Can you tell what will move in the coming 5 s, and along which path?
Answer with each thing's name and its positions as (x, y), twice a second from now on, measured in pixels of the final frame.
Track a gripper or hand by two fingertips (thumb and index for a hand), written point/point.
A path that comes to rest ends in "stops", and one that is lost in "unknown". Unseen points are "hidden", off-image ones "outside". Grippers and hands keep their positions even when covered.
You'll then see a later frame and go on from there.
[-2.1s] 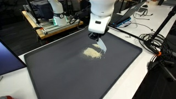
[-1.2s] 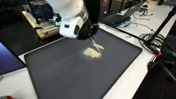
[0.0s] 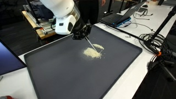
white plastic scraper: (91, 44) (85, 46) (82, 45) (80, 45) (80, 42) (81, 38) (83, 37) (81, 39) (80, 40) (80, 38) (81, 37)
human hand: (102, 4)/(102, 6) (101, 4)/(101, 6) (101, 4)/(101, 6) (102, 4)/(102, 6) (103, 4)/(102, 6) (104, 4)/(104, 6) (108, 4)/(108, 6) (109, 4)/(108, 5) (108, 4)/(107, 6) (107, 4)/(106, 6) (106, 4)/(105, 6)
gripper: (86, 40)/(87, 40) (82, 42)/(83, 42) (79, 44)/(80, 43) (79, 42)/(79, 42) (77, 40)/(77, 40) (81, 35)/(81, 35) (84, 34)/(84, 34) (83, 35)/(83, 35) (79, 39)/(79, 39) (80, 39)/(80, 39) (81, 34)/(81, 34)

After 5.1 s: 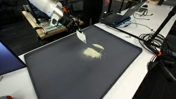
white plastic scraper: (81, 37) (85, 32) (90, 28) (93, 28) (95, 28) (94, 31) (90, 36) (89, 39) (89, 41) (89, 45) (88, 46)
human hand: (106, 4)/(105, 6) (104, 4)/(104, 6) (103, 4)/(102, 6) (102, 5)/(101, 7) (102, 5)/(101, 7) (102, 4)/(102, 6) (100, 3)/(100, 5) stops
gripper: (81, 33)/(81, 33) (82, 30)/(82, 29) (86, 27)/(86, 27) (90, 28)/(90, 28) (90, 28)/(91, 28) (90, 31)/(90, 31) (87, 37)/(87, 37) (85, 40)/(84, 40) (85, 42)/(85, 41) (85, 46)/(85, 46) (85, 47)/(85, 47)

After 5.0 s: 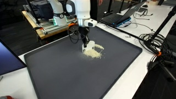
white plastic scraper: (88, 46) (88, 47) (88, 47) (88, 47) (87, 46) (86, 44) (87, 42) (90, 39) (93, 35) (95, 31) (97, 30)
gripper: (85, 47)/(85, 47) (86, 47)/(85, 47) (85, 48)/(85, 47) (84, 48)/(84, 48) (84, 47)/(84, 47) (83, 46)/(83, 45) (82, 44)/(82, 44) (87, 40)/(87, 40) (90, 35)/(90, 35) (94, 32)/(93, 32) (97, 29)/(96, 29)

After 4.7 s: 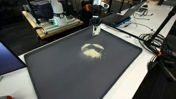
white plastic scraper: (97, 30) (98, 29) (99, 29) (103, 27) (108, 25) (109, 26) (107, 27) (106, 27) (106, 29) (104, 30) (100, 32)
gripper: (95, 30)/(95, 30) (97, 28)/(97, 28) (97, 29)/(96, 29) (101, 27)/(100, 27) (104, 26)/(104, 26) (105, 26)/(105, 26) (102, 27)/(102, 27) (101, 27)/(102, 26) (101, 29)/(102, 28) (98, 29)/(98, 29) (95, 31)/(95, 30)

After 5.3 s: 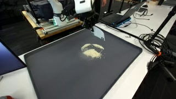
white plastic scraper: (98, 33) (91, 35) (83, 37) (75, 40) (73, 42) (72, 43) (73, 42) (74, 40) (76, 38) (81, 36) (82, 35)
human hand: (103, 5)/(102, 7) (102, 5)/(102, 7) (101, 5)/(101, 7) (100, 5)/(99, 7) (100, 5)/(99, 7) (101, 4)/(101, 6) (102, 5)/(101, 7) (103, 4)/(103, 6) (105, 4)/(104, 6) (106, 5)/(106, 7) (107, 5)/(106, 7)
gripper: (92, 32)/(93, 31) (87, 34)/(88, 34) (80, 35)/(81, 35) (75, 38)/(75, 38) (73, 40)/(73, 39) (73, 40)/(73, 40) (75, 39)/(75, 39) (75, 37)/(75, 37) (77, 36)/(78, 36) (83, 34)/(83, 34) (82, 34)/(83, 34)

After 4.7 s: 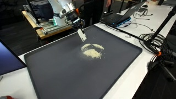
white plastic scraper: (82, 35) (82, 35) (86, 37) (87, 37) (86, 37) (88, 36) (90, 35) (90, 36) (87, 36) (82, 37) (78, 38)
human hand: (107, 5)/(106, 7) (107, 5)/(106, 7) (108, 4)/(107, 6) (108, 4)/(107, 6) (106, 4)/(105, 6) (105, 5)/(104, 6) (104, 4)/(103, 6) (103, 4)/(103, 6) stops
gripper: (83, 34)/(84, 34) (83, 35)/(83, 35) (86, 37)/(87, 37) (87, 36)/(87, 36) (84, 37)/(85, 37) (87, 35)/(87, 35) (87, 36)/(88, 36) (86, 36)/(87, 36) (83, 37)/(84, 36) (78, 38)/(79, 38) (73, 38)/(73, 38)

